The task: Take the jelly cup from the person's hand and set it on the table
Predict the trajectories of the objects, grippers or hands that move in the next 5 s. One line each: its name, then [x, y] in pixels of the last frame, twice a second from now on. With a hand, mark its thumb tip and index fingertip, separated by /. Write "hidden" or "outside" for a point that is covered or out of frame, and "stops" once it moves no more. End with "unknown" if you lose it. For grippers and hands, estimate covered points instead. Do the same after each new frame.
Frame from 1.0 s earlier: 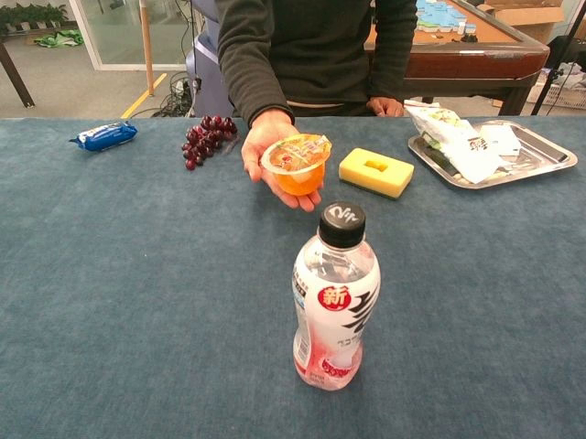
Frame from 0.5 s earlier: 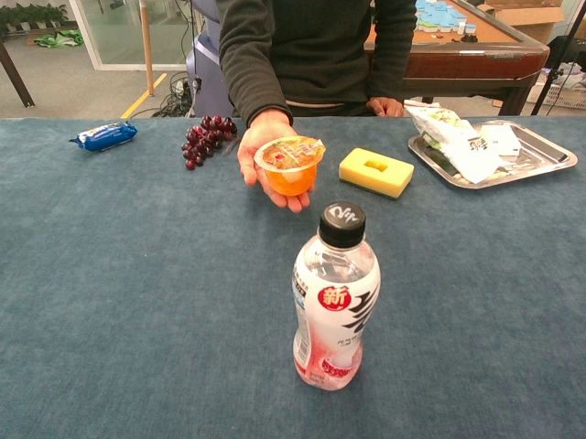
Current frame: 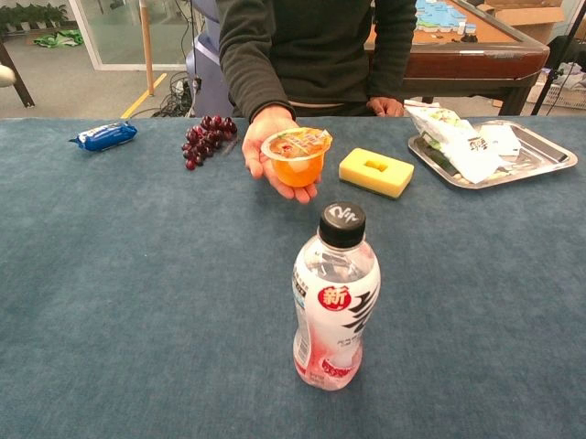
orange jelly cup: [297, 156] [298, 156] [298, 158] [298, 157] [298, 155] [280, 148] [237, 135] [174, 167] [164, 209] [162, 218] [161, 218]
white five-fingered robot hand: [0, 187]/[13, 78] [105, 173]/[171, 65] [206, 172]/[278, 84] [257, 178]/[330, 105] [279, 184]/[346, 126] [269, 183]/[324, 140] [229, 173]/[273, 137] [165, 206]/[209, 172] [149, 242]/[197, 204] [131, 229]/[200, 164] [48, 187]/[92, 99]
human hand on the left: [257, 175]/[288, 196] [262, 173]/[290, 195] [265, 174]/[290, 198] [265, 174]/[290, 197] [264, 172]/[288, 194] [262, 170]/[286, 191] [255, 167]/[281, 183] [252, 166]/[279, 179] [255, 168]/[282, 178] [260, 169]/[287, 179] [260, 167]/[288, 177]

